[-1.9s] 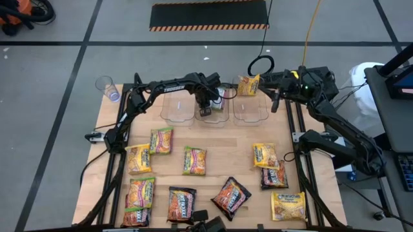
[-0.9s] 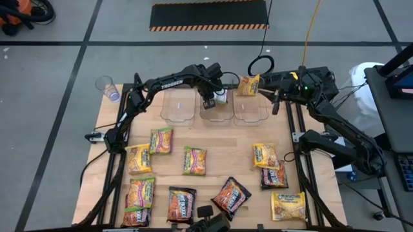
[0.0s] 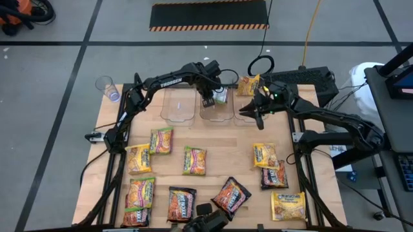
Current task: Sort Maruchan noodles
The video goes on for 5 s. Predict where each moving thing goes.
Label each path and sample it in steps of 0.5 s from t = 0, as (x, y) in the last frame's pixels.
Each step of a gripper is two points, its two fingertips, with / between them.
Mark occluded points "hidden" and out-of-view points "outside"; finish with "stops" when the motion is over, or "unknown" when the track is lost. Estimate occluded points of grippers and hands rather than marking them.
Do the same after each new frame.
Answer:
robot's left gripper: (210, 97)/(210, 97) (210, 97)/(210, 97) (211, 101)/(211, 101) (204, 106)/(204, 106) (205, 106)/(205, 106) (205, 100)/(205, 101) (200, 90)/(200, 90) (181, 92)/(181, 92) (167, 102)/(167, 103) (155, 121)/(155, 122) (154, 127)/(154, 127)
robot's right gripper: (239, 113)/(239, 110) (235, 113)/(235, 113) (228, 114)/(228, 114) (221, 113)/(221, 113) (224, 109)/(224, 109) (225, 103)/(225, 103) (225, 104)/(225, 104) (224, 109)/(224, 109) (220, 117)/(220, 117) (231, 132)/(231, 132) (247, 155)/(247, 155)

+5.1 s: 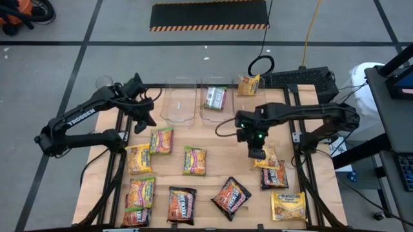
robot's right gripper: (250, 157)/(250, 157) (265, 162)/(265, 162) (255, 170)/(255, 170) (250, 173)/(250, 173) (268, 176)/(268, 176) (257, 185)/(257, 184) (251, 180)/(252, 175) (251, 183)/(252, 178) (239, 178)/(240, 174) (261, 172)/(262, 169) (262, 170)/(262, 167)

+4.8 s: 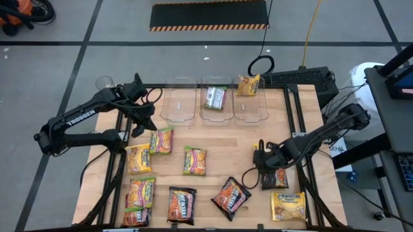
yellow noodle packet: (265, 156) (265, 156) (265, 155) (265, 155) (264, 154) (264, 154) (263, 153) (264, 152) (264, 150) (263, 149) (261, 146)
robot's right gripper: (262, 170)/(263, 167) (261, 170)/(261, 167) (260, 166)/(260, 162) (261, 164)/(260, 161) (261, 165)/(261, 162) (260, 166)/(260, 163) (259, 167)/(259, 164) (259, 167)/(259, 164) (253, 165)/(253, 165) (251, 159)/(251, 159) (252, 151)/(252, 151)

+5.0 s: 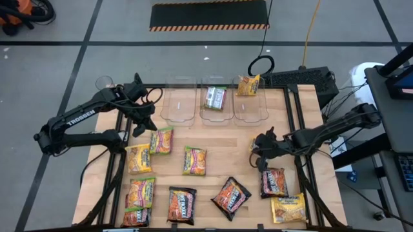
yellow noodle packet: (261, 146) (255, 141) (245, 127) (245, 117) (252, 102) (253, 104) (253, 105) (252, 100) (250, 95) (250, 95) (253, 102)
robot's right gripper: (252, 151)/(252, 151) (251, 139)/(251, 139) (248, 124)/(248, 124) (252, 109)/(252, 109) (260, 96)/(260, 96) (259, 98)/(259, 98) (261, 101)/(261, 101) (256, 93)/(256, 93) (256, 88)/(256, 88) (254, 92)/(254, 92) (255, 97)/(255, 97)

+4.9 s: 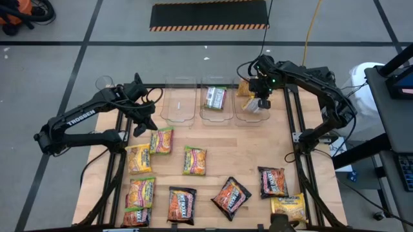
yellow noodle packet: (254, 104) (249, 90) (248, 89) (247, 92) (248, 93) (250, 93) (248, 91) stops
robot's right gripper: (255, 97)/(255, 97) (253, 84)/(253, 84) (252, 83)/(252, 83) (252, 89)/(252, 89) (250, 90)/(250, 90) (249, 87)/(249, 86) (245, 80)/(245, 80) (244, 78)/(244, 78) (245, 78)/(245, 76) (242, 69)/(242, 66) (247, 75)/(247, 71)

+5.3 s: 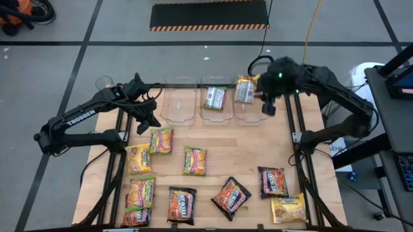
robot's right gripper: (253, 97)/(254, 94) (260, 137)/(261, 134) (273, 171)/(275, 168) (252, 199)/(254, 197) (270, 203)/(272, 201) (274, 208)/(276, 207) (265, 216)/(266, 215) (273, 217)/(278, 214) (272, 213)/(276, 210) (269, 217)/(273, 214) (272, 225)/(276, 222)

